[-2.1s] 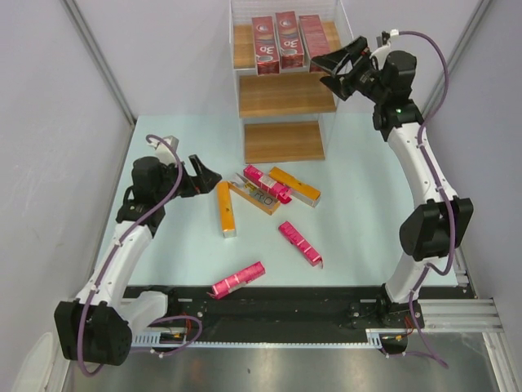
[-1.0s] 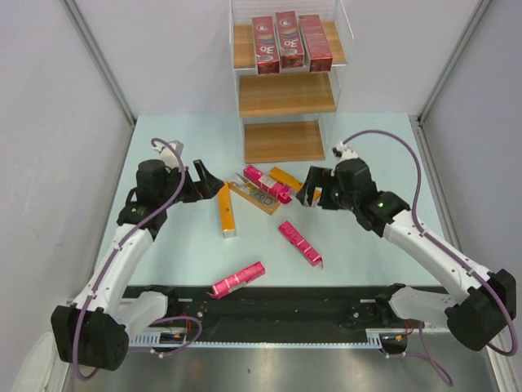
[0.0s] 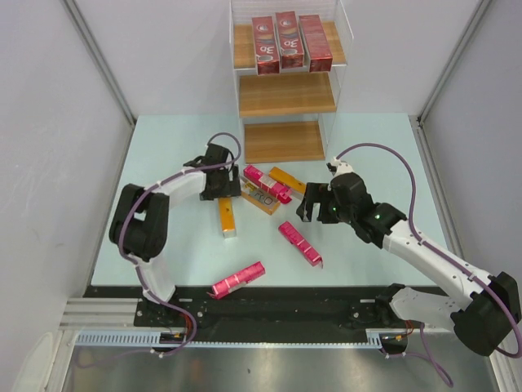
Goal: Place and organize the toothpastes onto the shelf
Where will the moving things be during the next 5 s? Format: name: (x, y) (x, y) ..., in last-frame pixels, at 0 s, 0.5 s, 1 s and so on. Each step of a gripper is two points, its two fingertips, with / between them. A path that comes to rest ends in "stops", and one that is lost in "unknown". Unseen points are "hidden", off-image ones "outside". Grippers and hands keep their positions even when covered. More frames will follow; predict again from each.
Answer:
orange and silver toothpaste box: (226, 209) (225, 210) (227, 195) (231, 181) (231, 179) (231, 182) (230, 184) (241, 177) (265, 164) (275, 139) (270, 119)
robot's left gripper: (214, 198)/(237, 195) (221, 201)/(230, 200) (224, 184)/(234, 183) (233, 163)/(237, 162) (235, 159)/(234, 159) (235, 161)/(234, 161) (235, 163)/(234, 163) (229, 162)/(236, 163) (199, 178)/(220, 171) (202, 184)/(225, 177) (219, 181)/(242, 176)
robot's right gripper: (298, 211)/(324, 211) (295, 211)/(321, 211) (292, 212)/(316, 211) (275, 215)/(290, 212) (254, 220)/(260, 216) (239, 219)/(242, 216) (235, 220)/(237, 218) (245, 213)/(248, 212) (266, 198)/(271, 198) (275, 170)/(279, 173) (265, 143)/(268, 147)

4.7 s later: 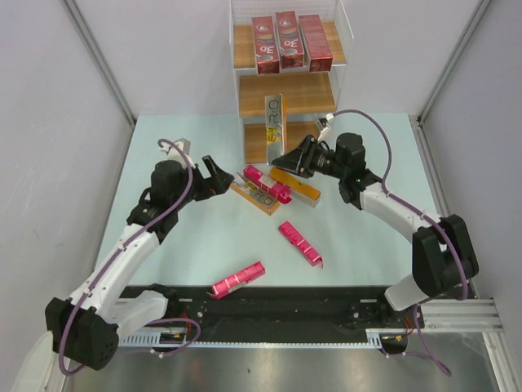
orange and silver toothpaste box: (276, 130) (267, 114) (259, 98) stops
robot's left gripper: (209, 183)/(232, 177) (222, 182)/(245, 177) (233, 174)/(252, 171) (236, 164)/(255, 162) (243, 156)/(257, 155) (233, 162)/(256, 161) (224, 177)/(248, 177) (220, 196)/(243, 195) (219, 198)/(243, 197) (211, 204)/(236, 202) (210, 204)/(235, 202)
robot's right gripper: (273, 162)/(277, 165) (262, 136)/(265, 141) (255, 119)/(257, 125) (255, 117)/(258, 126) (255, 117)/(262, 133) (257, 135)/(267, 149) (276, 166)/(299, 170) (305, 204)/(331, 203) (289, 206)/(313, 203) (263, 213)/(285, 208) (255, 213)/(276, 208)

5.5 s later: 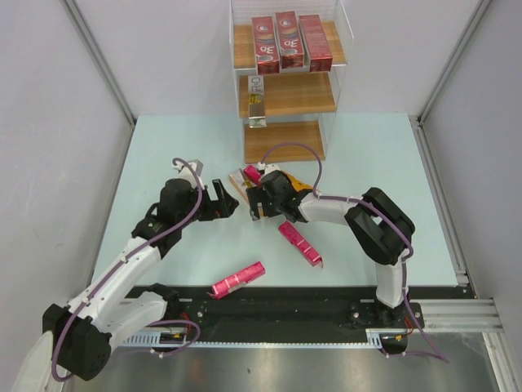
orange and silver toothpaste box: (248, 193) (249, 191) (262, 188) (268, 190) (273, 182) (274, 176) (266, 171) (264, 167) (264, 167) (268, 163) (281, 156)
robot's left gripper: (213, 204)/(237, 202) (214, 204)/(237, 201) (225, 204)/(246, 200) (256, 192)/(268, 188) (270, 188)/(274, 185) (271, 178)/(272, 176) (261, 173)/(262, 171) (261, 164)/(261, 164) (261, 164)/(261, 163) (263, 166)/(263, 165) (233, 162)/(249, 157)
robot's right gripper: (252, 213)/(274, 206) (255, 210)/(266, 206) (268, 206)/(281, 203) (276, 213)/(289, 208) (278, 213)/(292, 208) (272, 213)/(297, 204) (283, 188)/(302, 184) (274, 206)/(281, 201) (273, 203)/(278, 198) (277, 199)/(280, 197) (286, 188)/(290, 188)

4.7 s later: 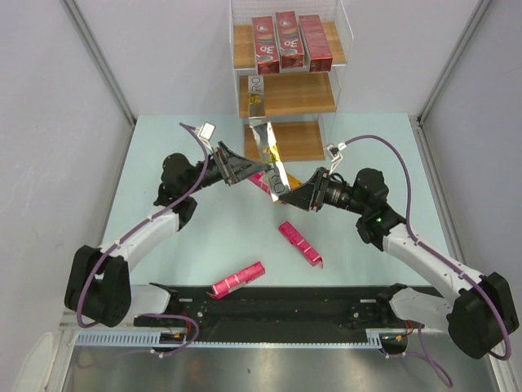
orange and silver toothpaste box: (270, 162) (284, 153) (288, 136) (281, 116) (276, 109) (274, 100) stops
robot's left gripper: (261, 167)/(265, 165) (212, 164)/(233, 156) (214, 176)/(236, 169) (217, 200)/(238, 194) (219, 205)/(240, 199) (222, 207)/(242, 201) (223, 210)/(243, 204) stops
robot's right gripper: (280, 196)/(283, 194) (289, 185)/(293, 186) (292, 168)/(295, 169) (283, 144)/(286, 147) (278, 128)/(280, 132) (275, 120)/(277, 125) (270, 116)/(275, 130) (276, 124)/(285, 137) (295, 165)/(317, 168) (302, 190)/(326, 191) (299, 191)/(322, 191)

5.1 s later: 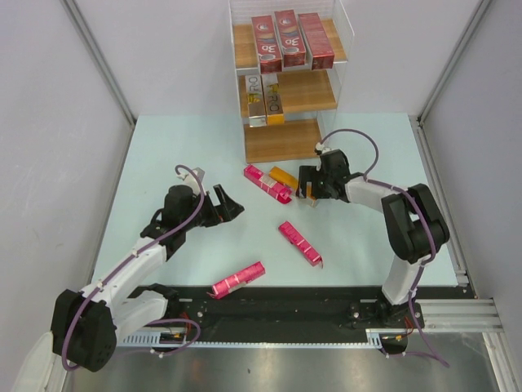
orange and silver toothpaste box: (294, 186) (288, 188) (287, 184) (276, 186) (260, 197) (255, 203) (254, 200) (254, 198) (254, 197) (272, 182) (295, 151)
robot's left gripper: (222, 213)/(242, 208) (222, 213)/(242, 208) (227, 211)/(246, 206) (248, 195)/(257, 195) (262, 189)/(266, 195) (262, 190)/(262, 194) (258, 185)/(258, 189) (259, 184)/(258, 187) (257, 181)/(258, 190) (199, 188)/(218, 178) (194, 197)/(216, 185)
robot's right gripper: (297, 194)/(320, 194) (287, 205)/(297, 203) (292, 206)/(301, 205) (288, 199)/(295, 197) (270, 222)/(272, 218) (269, 225)/(271, 220) (276, 226)/(280, 219) (275, 221)/(276, 217) (277, 219)/(278, 216) (296, 198)/(298, 198) (309, 175)/(312, 176)

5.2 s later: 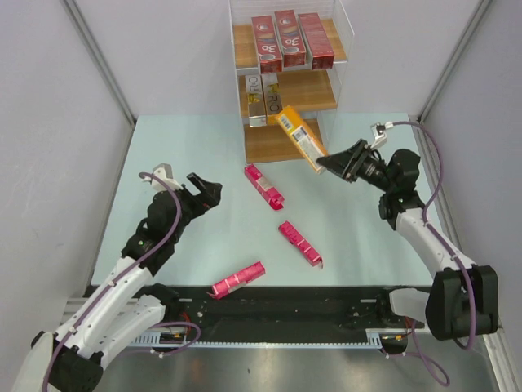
orange and silver toothpaste box: (303, 139) (308, 112) (305, 98) (294, 95) (288, 97) stops
robot's left gripper: (197, 196)/(219, 184) (202, 195)/(223, 184) (203, 196)/(225, 186) (206, 197)/(227, 188) (207, 198)/(229, 190) (210, 198)/(231, 190) (211, 198)/(233, 190) (214, 201)/(235, 194) (220, 209)/(241, 202) (224, 208)/(244, 202) (225, 208)/(245, 203)
robot's right gripper: (318, 160)/(321, 162) (323, 128)/(325, 133) (306, 113)/(308, 119) (299, 109)/(301, 117) (292, 107)/(294, 118) (288, 109)/(294, 127) (301, 112)/(310, 126) (309, 178)/(329, 186) (312, 234)/(338, 234) (310, 256)/(330, 252) (307, 260)/(320, 258)

